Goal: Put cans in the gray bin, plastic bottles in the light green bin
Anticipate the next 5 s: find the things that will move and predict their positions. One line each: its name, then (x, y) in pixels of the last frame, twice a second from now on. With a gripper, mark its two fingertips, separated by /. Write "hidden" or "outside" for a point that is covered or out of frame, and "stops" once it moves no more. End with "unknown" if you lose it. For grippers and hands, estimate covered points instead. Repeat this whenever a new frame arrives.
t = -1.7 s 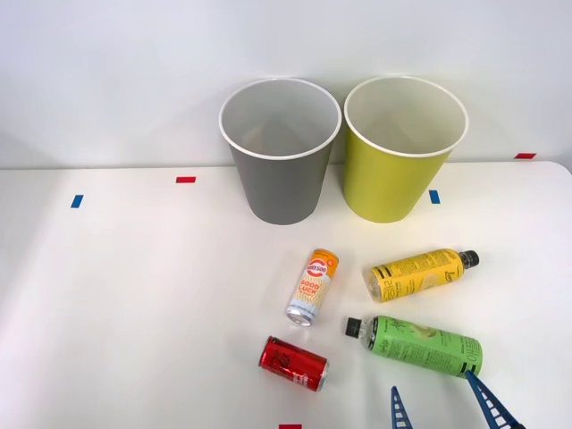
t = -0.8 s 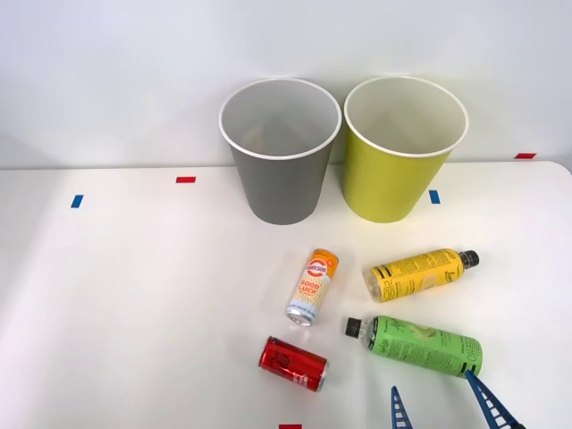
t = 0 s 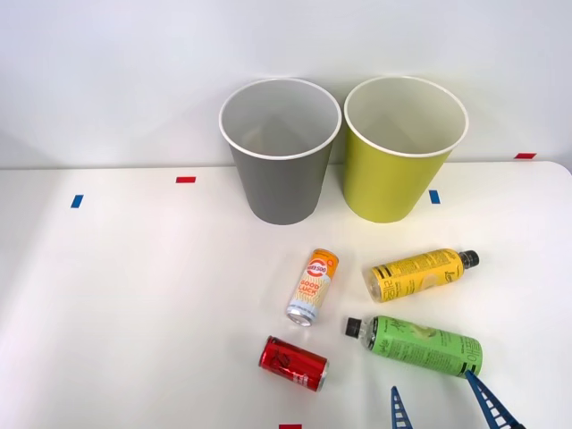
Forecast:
robot's right gripper: (398, 391)/(466, 376) (398, 391)/(466, 376) (398, 391)/(466, 376) (398, 391)/(466, 376) (397, 388)/(464, 372) (399, 368)/(465, 344) (393, 363)/(456, 334) (423, 383)/(480, 347) (414, 376)/(457, 325) (403, 379)/(426, 314) (400, 373)/(412, 303)

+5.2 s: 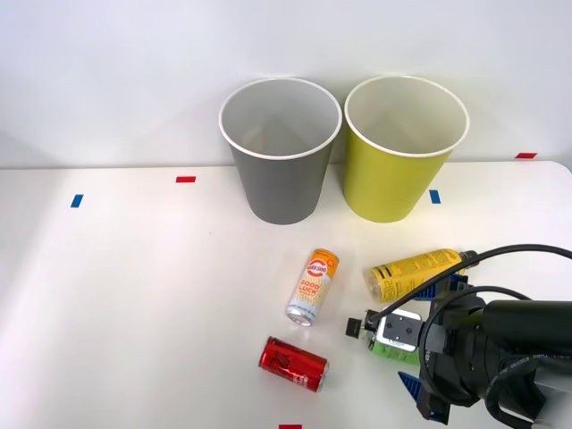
green plastic bottle: (418, 346) (418, 346) (418, 346) (418, 346) (418, 346) (415, 342) (411, 337) (396, 323) (383, 243) (372, 159) (382, 81)
robot's right gripper: (403, 372)/(415, 302) (409, 374)/(422, 307) (399, 379)/(414, 316) (390, 377)/(405, 315) (379, 372)/(396, 314) (390, 356)/(398, 327) (387, 337)/(390, 328) (362, 305)/(367, 296) (336, 241)/(344, 233) (348, 138)/(359, 133) (370, 44)/(380, 44)

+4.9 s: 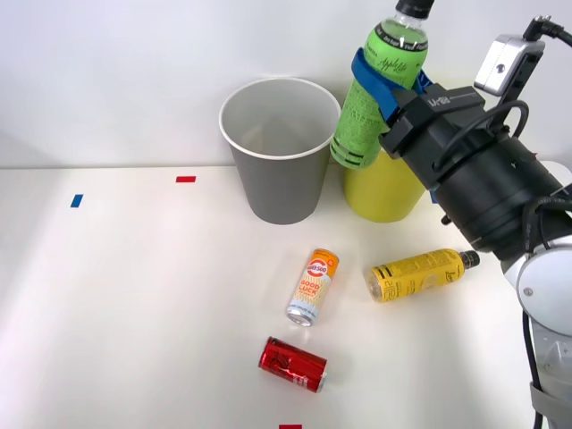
green plastic bottle: (380, 87) (395, 45) (399, 38) (404, 37) (400, 86) (396, 140) (392, 172) (391, 175) (390, 178) (390, 178) (393, 175)
robot's right gripper: (366, 54)/(376, 53) (387, 12)/(397, 12) (395, 8)/(405, 9) (396, 11)/(416, 12) (362, 15)/(424, 20) (375, 90)/(440, 87) (394, 165)/(463, 159) (408, 240)/(478, 233) (430, 285)/(503, 277) (436, 302)/(510, 291) (427, 305)/(500, 295)

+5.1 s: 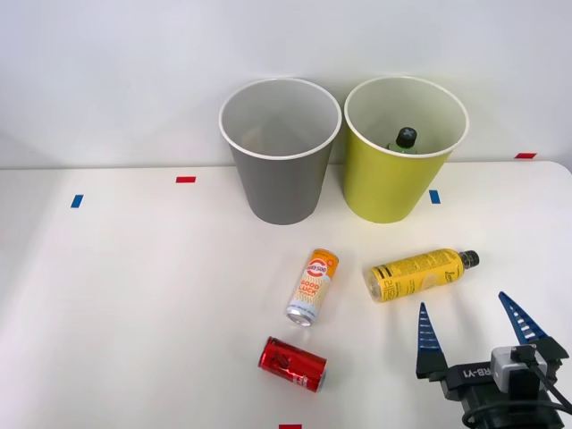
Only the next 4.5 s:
robot's right gripper: (426, 307)/(499, 298) (415, 333)/(484, 322) (403, 380)/(473, 360) (405, 419)/(479, 402) (402, 427)/(476, 411) stops

